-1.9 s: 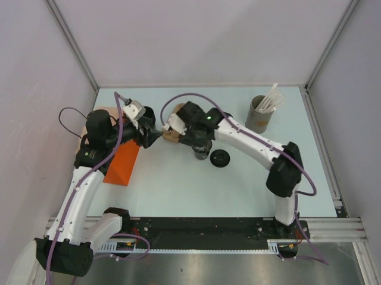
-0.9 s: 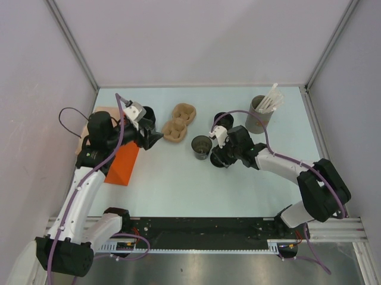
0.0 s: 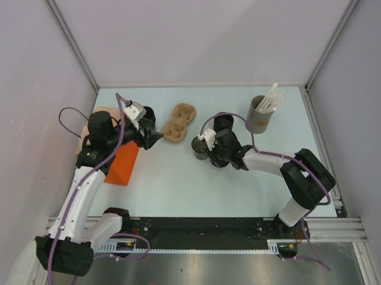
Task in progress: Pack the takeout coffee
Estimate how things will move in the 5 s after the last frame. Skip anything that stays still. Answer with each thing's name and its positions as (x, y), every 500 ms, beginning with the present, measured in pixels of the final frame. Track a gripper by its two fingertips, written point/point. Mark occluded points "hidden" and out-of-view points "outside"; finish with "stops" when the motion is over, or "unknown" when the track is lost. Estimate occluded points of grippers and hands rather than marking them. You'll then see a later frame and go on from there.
black plastic lid: (220, 158) (219, 157) (219, 157) (222, 156) (226, 155) (218, 141) (204, 140) (202, 142) stops
robot's right gripper: (212, 160)/(215, 156) (213, 159)/(214, 157) (212, 158)/(213, 156) (212, 158)/(212, 157) (222, 156)/(222, 156) (217, 134)/(217, 134) (204, 142)/(204, 142) (200, 142)/(200, 142) (201, 146)/(201, 146) stops

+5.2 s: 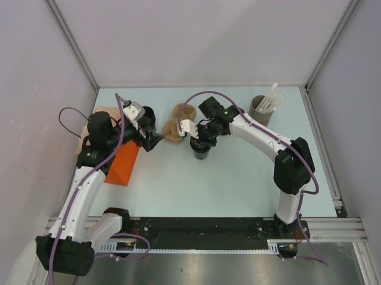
robot's right gripper: (200, 147)/(200, 147) (202, 148)/(202, 148) (201, 149)/(201, 149) (200, 149)/(200, 149) (200, 148)/(200, 148) (200, 147)/(200, 146) (199, 146)/(199, 145) (201, 148)/(201, 147) (201, 150)/(201, 148) (201, 149)/(200, 142) (211, 140)/(217, 119)

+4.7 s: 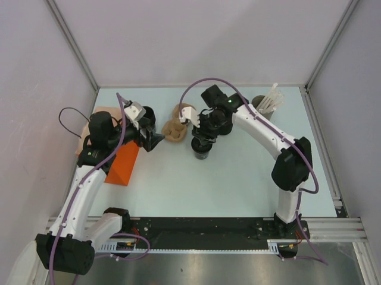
robot's left gripper: (150, 121)/(164, 135) (167, 128)/(179, 142) (184, 126)/(194, 136) (190, 131)/(200, 138) (193, 135)/(201, 141) (194, 136)/(201, 140) (194, 138)/(199, 141) (196, 140)/(199, 141) stops
robot's right gripper: (203, 144)/(203, 135) (218, 142)/(226, 123) (224, 144)/(232, 130) (224, 147)/(230, 133) (225, 148)/(231, 133) (224, 148)/(230, 134) (224, 150)/(227, 136) (218, 147)/(221, 140) (212, 136)/(214, 135) (209, 136)/(211, 135) (208, 135)/(210, 135)

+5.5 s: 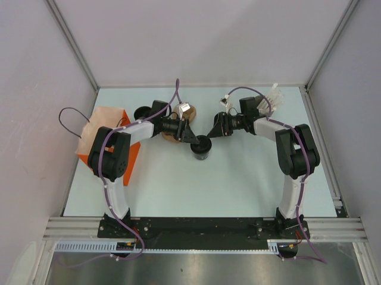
robot's right gripper: (207, 137)/(209, 136) (207, 137)/(209, 136) (204, 137)/(206, 136) (204, 137)/(207, 135) (208, 138)/(213, 136) (208, 145)/(213, 144) (206, 152)/(210, 151) stops

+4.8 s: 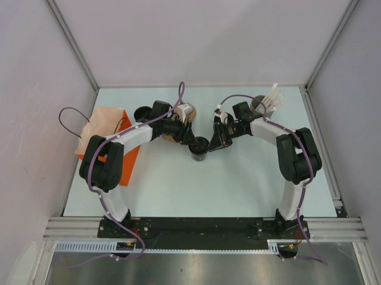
robot's right gripper: (207, 151)/(209, 151) (207, 151)/(208, 151) (206, 150)/(207, 150) (206, 148)/(207, 148) (211, 135)/(215, 135) (203, 133)/(206, 134) (202, 135)/(204, 135) (201, 136)/(203, 135) (200, 134)/(203, 133) (202, 136)/(204, 135) (201, 139)/(204, 137)

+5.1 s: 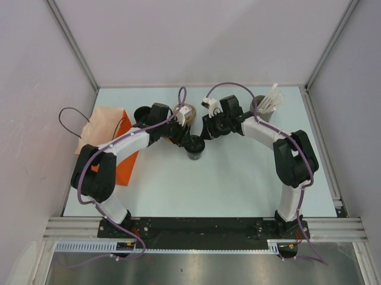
robot's left gripper: (187, 138)/(193, 143) (187, 138)/(193, 143) (187, 139)/(193, 145) (188, 139)/(193, 145) (188, 139)/(194, 145) (187, 139)/(194, 145) (181, 134)/(189, 139) (178, 137)/(184, 141) (181, 140)/(185, 142) (182, 142)/(184, 143) (180, 135)/(184, 137)
robot's right gripper: (201, 139)/(204, 137) (203, 139)/(209, 135) (206, 138)/(213, 136) (197, 143)/(205, 141) (197, 142)/(201, 141) (197, 142)/(201, 141) (195, 143)/(199, 142) stops

